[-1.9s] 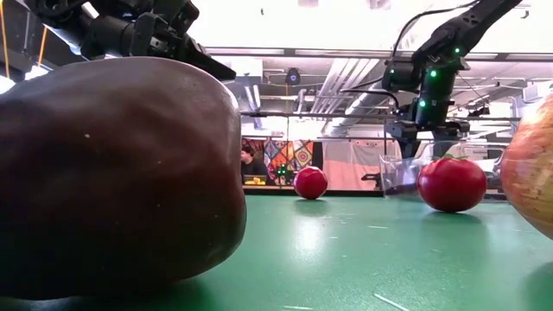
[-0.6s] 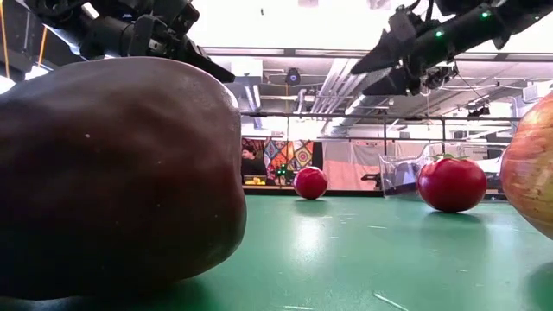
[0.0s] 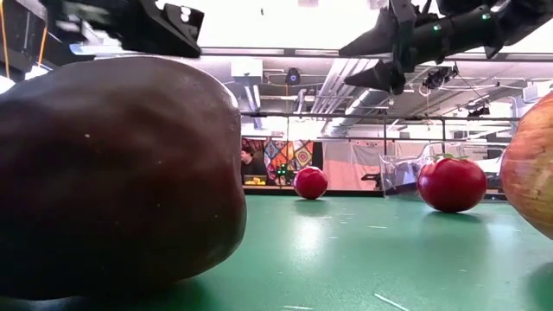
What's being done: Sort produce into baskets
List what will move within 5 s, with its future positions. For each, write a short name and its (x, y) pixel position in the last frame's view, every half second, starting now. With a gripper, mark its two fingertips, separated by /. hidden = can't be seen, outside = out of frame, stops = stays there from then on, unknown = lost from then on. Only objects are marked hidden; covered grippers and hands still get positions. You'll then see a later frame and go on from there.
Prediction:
robot's left gripper: (194, 39)/(194, 39) (114, 9)/(114, 9) (47, 57)/(23, 55) (20, 87)/outside (80, 120)/outside (97, 143)/outside (82, 171)/outside (78, 102)/outside outside outside outside
robot's right gripper: (338, 54)/(343, 80) (330, 56)/(332, 63) (335, 51)/(335, 56) (337, 51)/(338, 66) (334, 54)/(337, 71) stops

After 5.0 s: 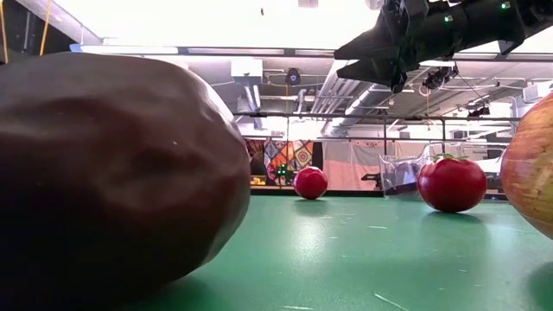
robot's right gripper: (335, 57)/(337, 73) (335, 56)/(337, 73) (335, 57)/(337, 73) (335, 57)/(337, 73) (335, 57)/(337, 73) (335, 57)/(337, 74) (335, 58)/(337, 74) (335, 58)/(337, 74) (336, 64)/(339, 80) (336, 64)/(339, 80) (358, 60)/(351, 72)

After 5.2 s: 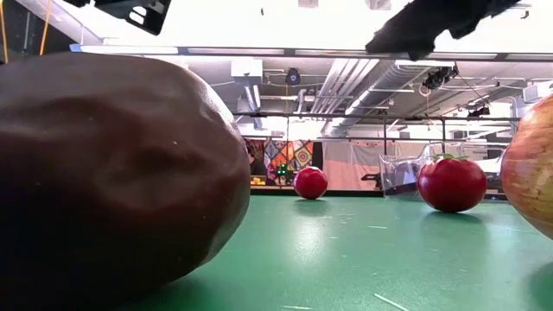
red-yellow apple: (551, 166) (551, 168) (550, 170) (548, 171) (543, 170) (528, 165) (474, 138) (365, 119) (272, 122) (224, 84) (217, 73)
robot's left gripper: outside outside outside outside outside outside (198, 18)/(198, 18) (191, 3)/(191, 3) (179, 9)/(178, 8) (201, 18)/(192, 10) (210, 26)/(201, 13)
robot's right gripper: (376, 36)/(368, 48) outside/(451, 44) outside/(520, 91) outside/(551, 139) outside/(544, 148) outside/(537, 204) (513, 204)/(447, 173) (349, 164)/(340, 141) (243, 140)/(256, 124) (201, 102)/(220, 92) (195, 92)/(214, 82)

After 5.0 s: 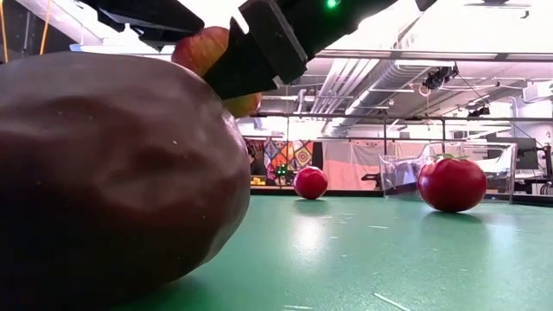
red-yellow apple: (217, 73) (212, 70) (209, 68) (202, 54) (199, 46) (197, 45) (194, 56) (198, 67) (209, 74) (226, 104) (243, 140)
robot's left gripper: (210, 26)/(201, 13) (205, 15)/(203, 12) (193, 1)/(193, 1) outside outside outside outside outside (210, 16)/(210, 16) (244, 22)/(244, 22) (255, 62)/(255, 62)
robot's right gripper: (195, 92)/(214, 82) (188, 87)/(208, 79) (181, 82)/(209, 83) (180, 71)/(206, 73) (174, 58)/(201, 61) (174, 59)/(200, 62) (169, 54)/(204, 64) (179, 72)/(211, 72) (251, 81)/(263, 78) (262, 102)/(275, 121) (281, 110)/(286, 122)

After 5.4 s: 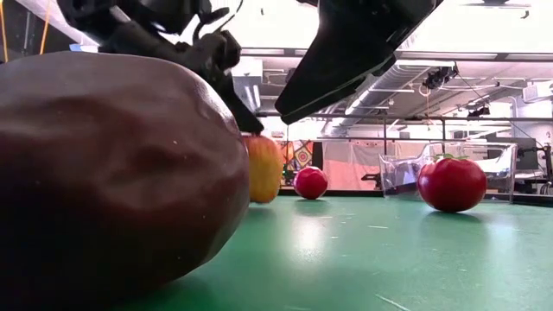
red-yellow apple: (257, 169) (262, 171) (267, 173) (270, 175) (270, 175) (270, 175) (270, 175) (274, 165) (281, 140) (314, 134) (364, 141)
robot's left gripper: (260, 121)/(260, 121) (264, 132)/(265, 130) (265, 130)/(268, 124) (265, 102)/(268, 97) (261, 73)/(261, 69) (238, 55)/(233, 44) (211, 40)/(205, 28) (211, 44)/(205, 32) stops
robot's right gripper: (281, 111)/(285, 121) (283, 113)/(286, 123) (280, 110)/(282, 120) (277, 87)/(283, 94) (255, 99)/(269, 104) (254, 120)/(264, 121) (253, 133)/(265, 135) (255, 135)/(256, 136) (256, 116)/(256, 116) (333, 68)/(333, 68) (417, 79)/(417, 79)

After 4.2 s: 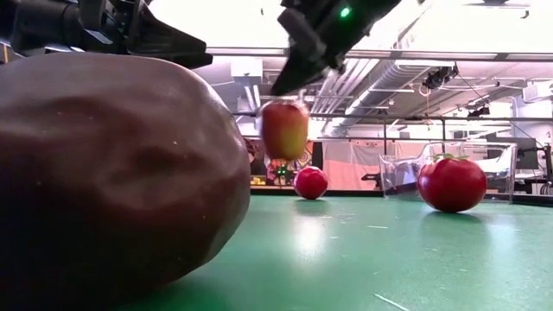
red-yellow apple: (284, 130) (334, 137) (384, 144) (434, 150) (439, 160) (445, 169) (449, 176) stops
robot's right gripper: (276, 92)/(276, 92) (378, 59)/(378, 59) (426, 96)/(426, 96) (425, 126)/(425, 126) (435, 144)/(435, 144) (439, 157)/(439, 157) (438, 159)/(445, 158) (428, 155)/(451, 152) (403, 133)/(423, 133) (373, 110)/(378, 113) (345, 116)/(351, 121)

